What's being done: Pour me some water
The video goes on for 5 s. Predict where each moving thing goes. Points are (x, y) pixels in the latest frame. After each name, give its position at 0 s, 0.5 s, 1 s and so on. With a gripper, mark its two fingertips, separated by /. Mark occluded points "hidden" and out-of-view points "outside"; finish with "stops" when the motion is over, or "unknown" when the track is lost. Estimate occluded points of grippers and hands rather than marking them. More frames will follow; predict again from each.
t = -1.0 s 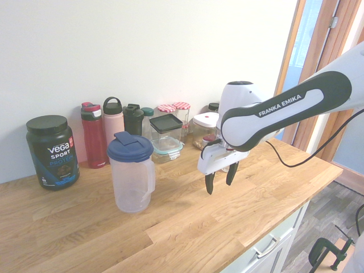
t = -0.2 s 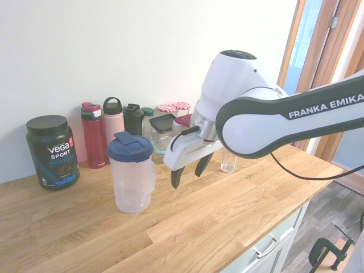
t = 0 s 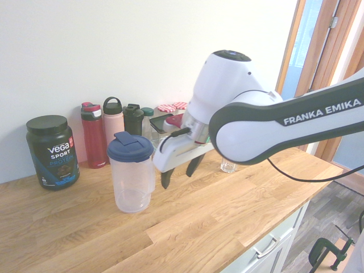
clear pitcher with blue lid: (131, 172) (131, 172) (131, 172) (130, 171) (137, 163) (181, 152) (260, 148) (274, 142) (276, 136) (261, 129) (259, 126)
robot gripper: (165, 189)/(189, 176) (137, 187)/(161, 176) (136, 183)/(155, 175) (139, 181)/(151, 175) (148, 171)/(157, 166) (194, 156)/(201, 154) (281, 148)/(283, 146) (294, 141)/(294, 138) (295, 131)/(293, 129) (278, 121)/(276, 119) (272, 117)/(270, 115)

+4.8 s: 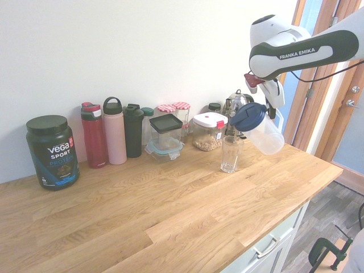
clear pitcher with blue lid: (258, 127) (260, 124) (260, 123) (258, 126) (260, 127) (268, 126) (256, 131) (227, 141) (194, 151) (158, 162) (136, 168)
robot gripper: (272, 118)/(270, 116) (272, 114)/(270, 112) (271, 113)/(269, 111) (271, 118)/(269, 116) (275, 122)/(274, 120) (282, 124)/(283, 122) (270, 131)/(273, 129) (241, 144)/(247, 142) (206, 157)/(214, 154) (165, 171)/(175, 167) (141, 177)/(151, 173)

